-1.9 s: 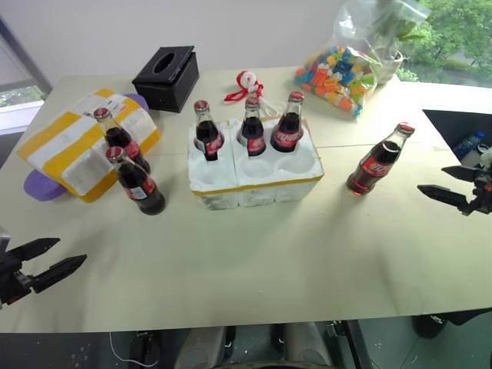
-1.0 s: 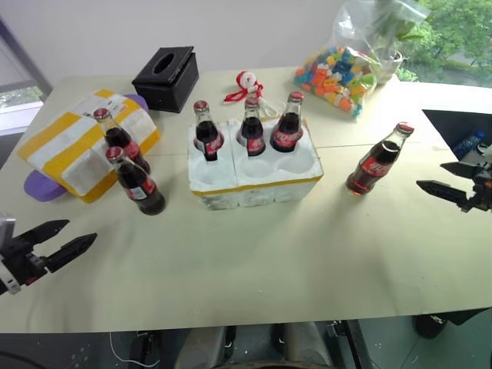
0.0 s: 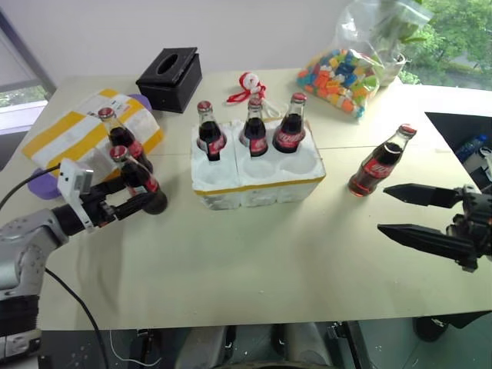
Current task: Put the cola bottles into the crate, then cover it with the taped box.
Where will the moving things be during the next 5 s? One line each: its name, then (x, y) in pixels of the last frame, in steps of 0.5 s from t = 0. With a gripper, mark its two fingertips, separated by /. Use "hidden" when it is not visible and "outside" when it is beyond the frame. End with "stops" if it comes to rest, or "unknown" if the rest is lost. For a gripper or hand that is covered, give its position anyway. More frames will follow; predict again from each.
glass cola bottle: (141, 182) (158, 163) (175, 144) (204, 136) (232, 143) (260, 150) (268, 156) stops
glass cola bottle: (127, 142) (130, 142) (133, 141) hidden hidden (134, 141) (134, 141) (136, 141) (136, 141) (137, 140) (137, 132)
left gripper: (136, 178)/(155, 195) (157, 163)/(174, 185) (177, 147)/(193, 174) (203, 136)/(218, 163) (225, 134)/(239, 161) (247, 133)/(260, 158) (197, 131)/(213, 151) (129, 139)/(151, 150) (130, 143)/(153, 151) (137, 141)/(159, 148) (142, 133)/(165, 139)
right gripper: (383, 190)/(377, 227) (374, 189)/(367, 225) (366, 188)/(357, 223) (364, 188)/(355, 222) (364, 186)/(354, 220) (364, 185)/(352, 218) (357, 180)/(345, 213) (348, 173)/(339, 207) stops

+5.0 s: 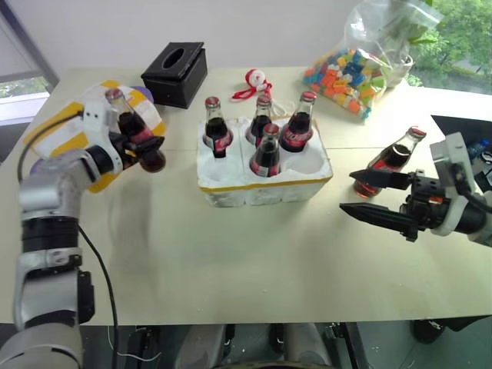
glass cola bottle: (137, 132) (172, 105) (203, 131) (220, 154) (219, 157) (219, 158) (219, 158) (217, 158) (213, 159) stops
glass cola bottle: (388, 164) (388, 164) (390, 164) (388, 164) (386, 163) (385, 164) (385, 164) (383, 160) (381, 129) (364, 94) (316, 130)
left gripper: (142, 133)/(165, 139) (192, 119)/(210, 135) (218, 136)/(232, 158) (232, 144)/(242, 170) (205, 139)/(215, 167) (191, 167)/(196, 202) (191, 175)/(197, 211) (191, 172)/(198, 209) (189, 172)/(195, 209) (185, 171)/(192, 206) (181, 165)/(191, 201)
right gripper: (349, 175)/(339, 205) (348, 177)/(338, 208) (353, 179)/(340, 209) (357, 178)/(343, 208) (369, 178)/(351, 204) (400, 178)/(371, 189) (400, 172)/(372, 178) (391, 160)/(363, 163) (379, 128)/(352, 136) (354, 98)/(330, 108) (311, 135)/(291, 145)

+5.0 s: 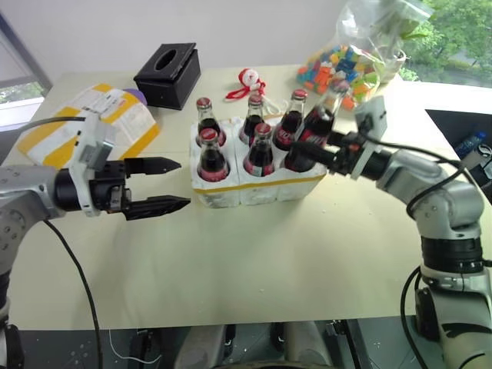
glass cola bottle: (316, 130) (297, 148) (305, 151) (305, 152) (301, 151) (303, 151) (306, 151) (305, 151) (304, 151) (304, 151) hidden
white foam box with yellow tape: (89, 139) (86, 142) (91, 139) (91, 139) (91, 136) (97, 131) (118, 114) (196, 82) (248, 82) (256, 108) (260, 122)
left gripper: (181, 165)/(191, 201) (182, 158)/(192, 193) (94, 158)/(122, 183) (33, 192)/(59, 216) (50, 171)/(68, 194) (51, 161)/(65, 176) (58, 131)/(68, 145) (113, 96)/(121, 112) (154, 86)/(159, 103) (166, 107)/(170, 123) (173, 113)/(178, 142)
right gripper: (311, 135)/(291, 145) (301, 137)/(280, 152) (344, 128)/(330, 148) (358, 122)/(351, 152) (367, 116)/(355, 145) (375, 119)/(361, 147) (385, 140)/(368, 166) (390, 138)/(372, 161) (392, 136)/(374, 158) stops

